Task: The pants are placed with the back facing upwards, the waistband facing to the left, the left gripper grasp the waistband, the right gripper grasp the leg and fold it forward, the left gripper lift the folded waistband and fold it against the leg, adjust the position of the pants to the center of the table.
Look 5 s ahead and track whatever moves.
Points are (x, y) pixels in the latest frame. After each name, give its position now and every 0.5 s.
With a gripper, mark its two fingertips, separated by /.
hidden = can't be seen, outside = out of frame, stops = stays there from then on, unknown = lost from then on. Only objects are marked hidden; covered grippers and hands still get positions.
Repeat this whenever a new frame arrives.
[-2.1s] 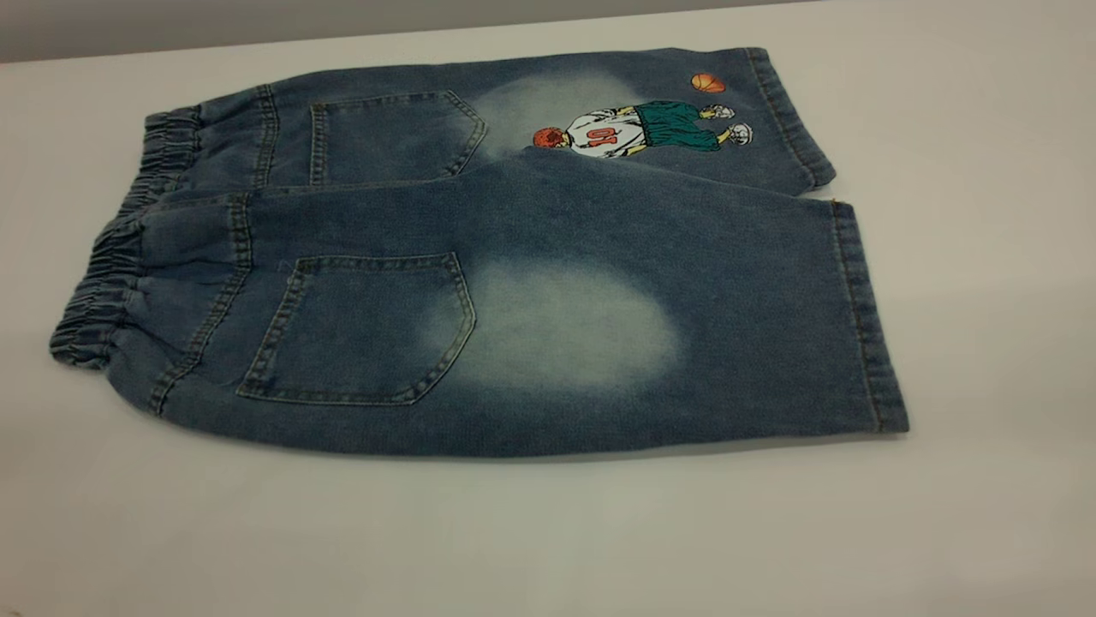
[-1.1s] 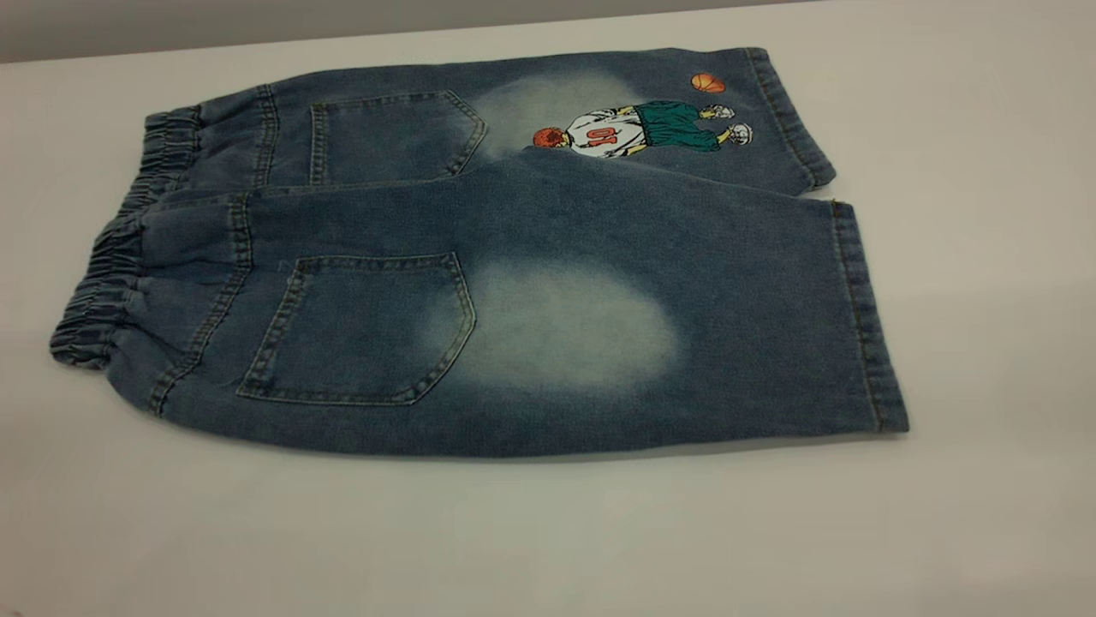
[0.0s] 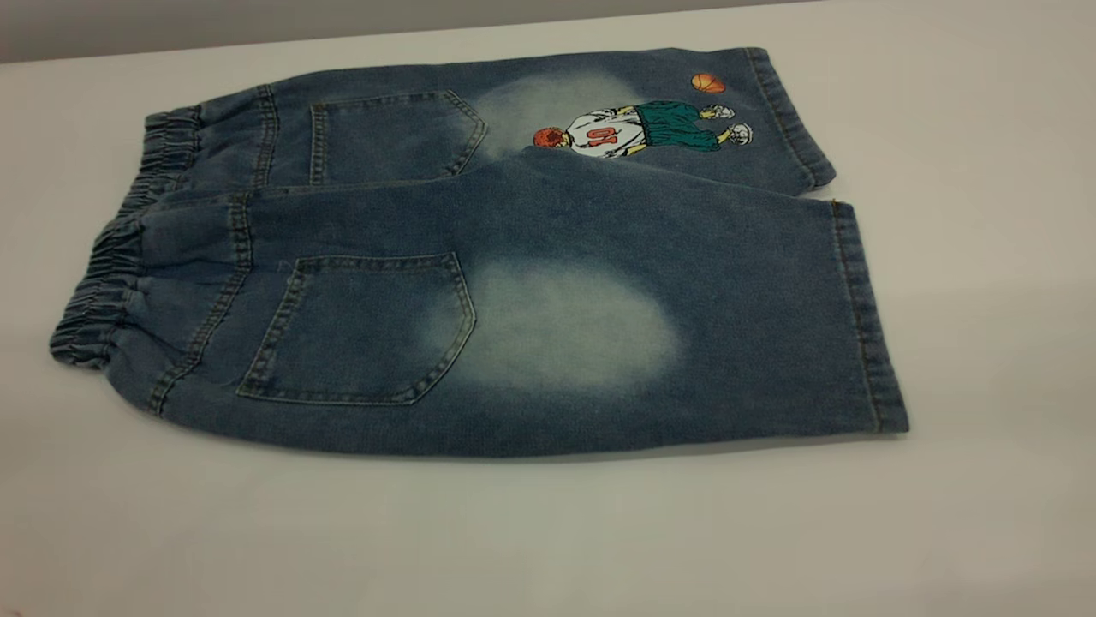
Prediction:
left gripper: outside outside outside (19, 176)/(3, 223) (81, 261)/(16, 307) (132, 330)/(33, 376) (135, 335)/(62, 373) (116, 322)/(95, 344) (146, 290)/(125, 306) (152, 284)/(132, 300) (152, 284)/(132, 300)
right gripper: outside outside outside (1078, 72)/(1094, 122) (1056, 82)/(1094, 132) (1037, 89)/(1094, 140) (1029, 96)/(1094, 148) (985, 170)/(1074, 221) (881, 314)/(961, 364) (880, 360)/(960, 403) (855, 374)/(928, 416)

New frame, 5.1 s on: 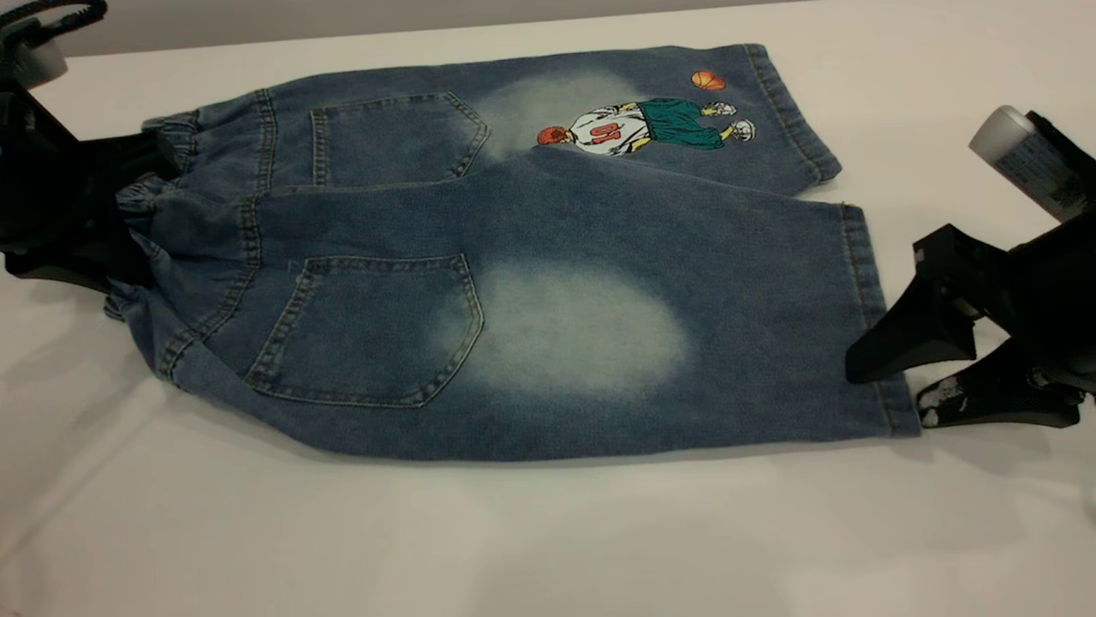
blue denim pants: (507, 260) (505, 260) (496, 265) (484, 274) (471, 283) (478, 254) (441, 252) (405, 250) (368, 249) (352, 211) (356, 231)
right gripper: (849, 375)/(921, 418) (830, 380)/(871, 411) (850, 365)/(876, 389) (900, 335)/(925, 356) (950, 305)/(973, 322) (1054, 176)/(1067, 196) (938, 117)/(953, 132) (822, 59)/(838, 68) (706, 0)/(723, 3) (633, 16)/(650, 30) (611, 53)/(632, 66)

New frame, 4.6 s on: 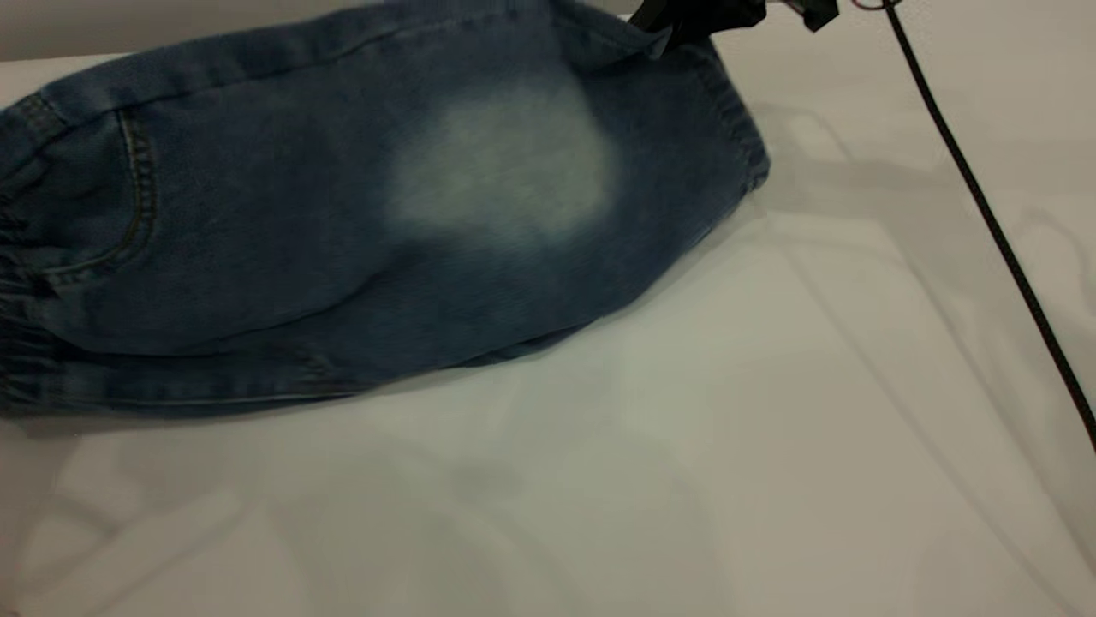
blue denim pants: (346, 206) (359, 240) (353, 240) (348, 241) (353, 256) (356, 267) stops
right gripper: (627, 31)/(646, 45) (606, 60)/(627, 74) (605, 58)/(627, 74) (604, 57)/(627, 74) (580, 62)/(637, 88) (563, 74)/(643, 106) (561, 93)/(640, 126) (558, 91)/(637, 124) (555, 93)/(633, 126) (545, 99)/(624, 130) (540, 102)/(618, 133)

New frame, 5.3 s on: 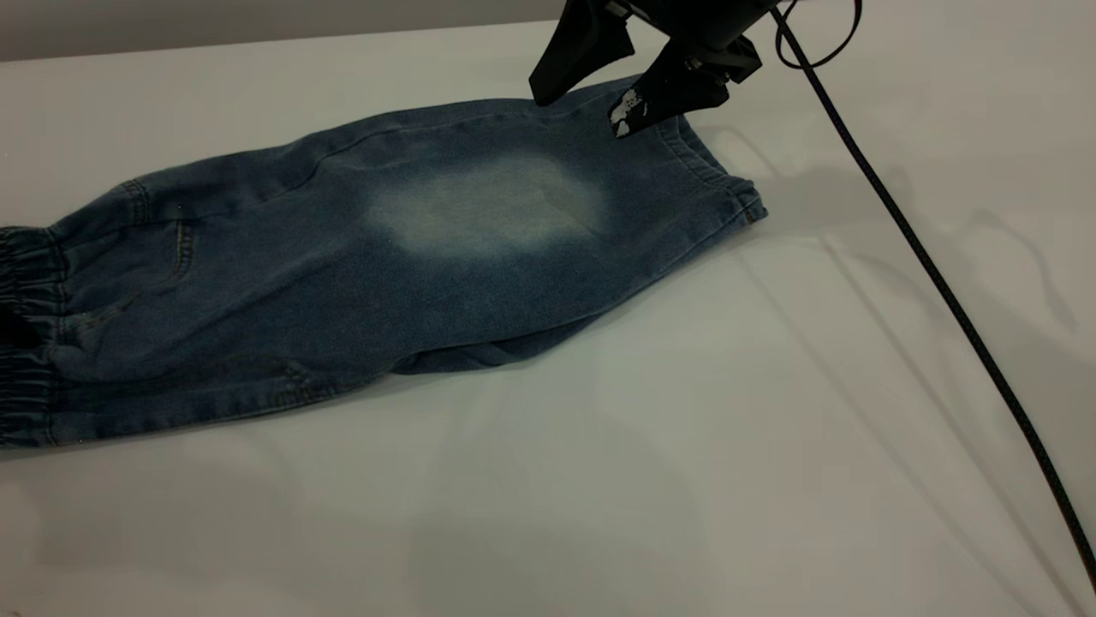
blue denim pants: (358, 267) (364, 261) (357, 242) (341, 226) (303, 217) (297, 214) (306, 214) (315, 214) (324, 215) (337, 217) (350, 219)
left gripper: (41, 341)/(0, 381) (29, 339)/(7, 353) outside outside outside outside outside outside outside outside outside
right gripper: (538, 103)/(616, 134) (533, 105)/(613, 136) (428, 126)/(518, 147) (326, 164)/(423, 177) (229, 247)/(326, 260) (229, 268)/(326, 269) (258, 271)/(353, 267) (282, 278)/(371, 274) (301, 284)/(387, 279) outside outside

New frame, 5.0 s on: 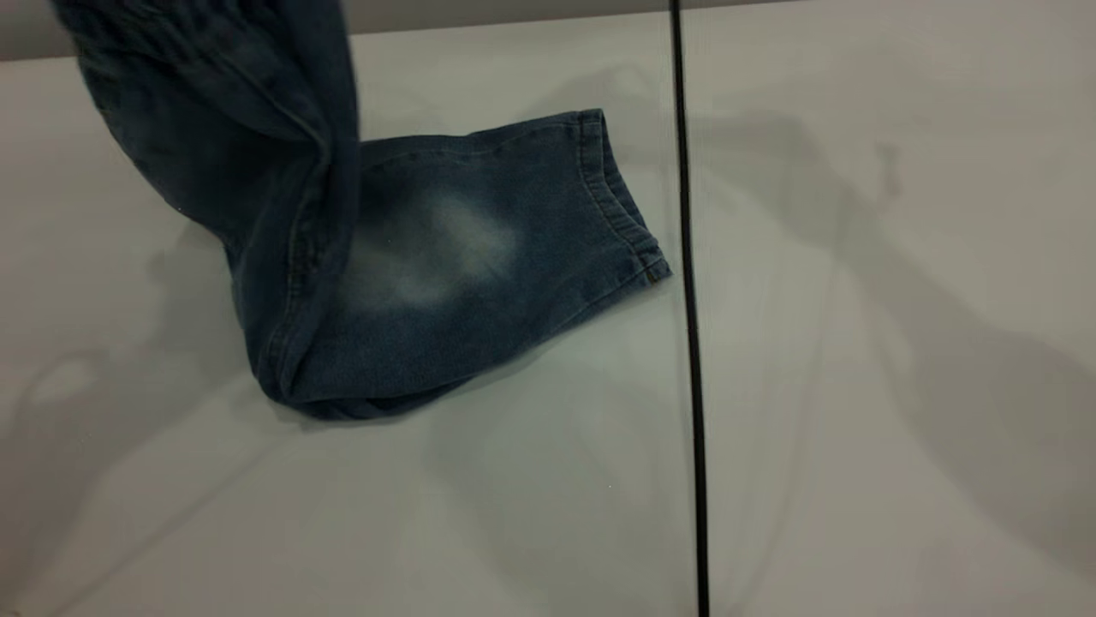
blue denim pants: (351, 219) (401, 219) (433, 223) (438, 218) (439, 227) (440, 235) (440, 235) (441, 237) (458, 231) (475, 221) (526, 200)
left gripper: outside (391, 24)/(377, 34) (484, 56)/(443, 90) (488, 18)/(434, 52) outside outside outside outside outside outside outside
right gripper: outside outside outside outside outside outside outside (391, 215)/(464, 162) (428, 224)/(507, 185) (451, 211)/(539, 179) (500, 187)/(590, 165)

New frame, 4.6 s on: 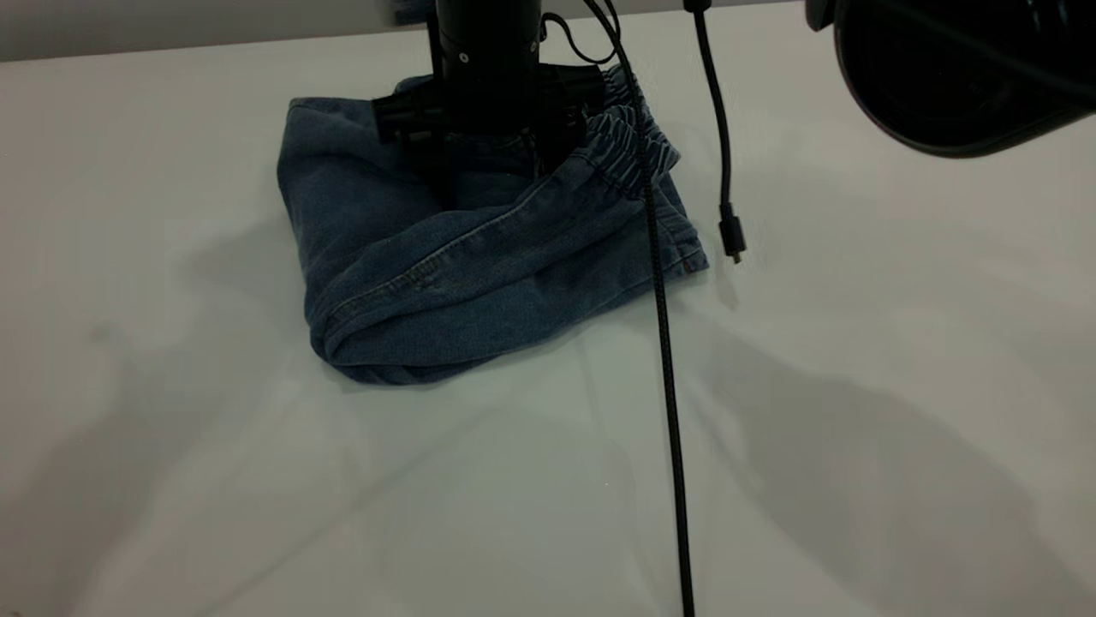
blue denim pants: (476, 221) (545, 191) (530, 200) (519, 206) stops
right gripper: (449, 211)/(541, 180) (520, 178)/(609, 159) outside outside outside outside outside outside outside outside outside

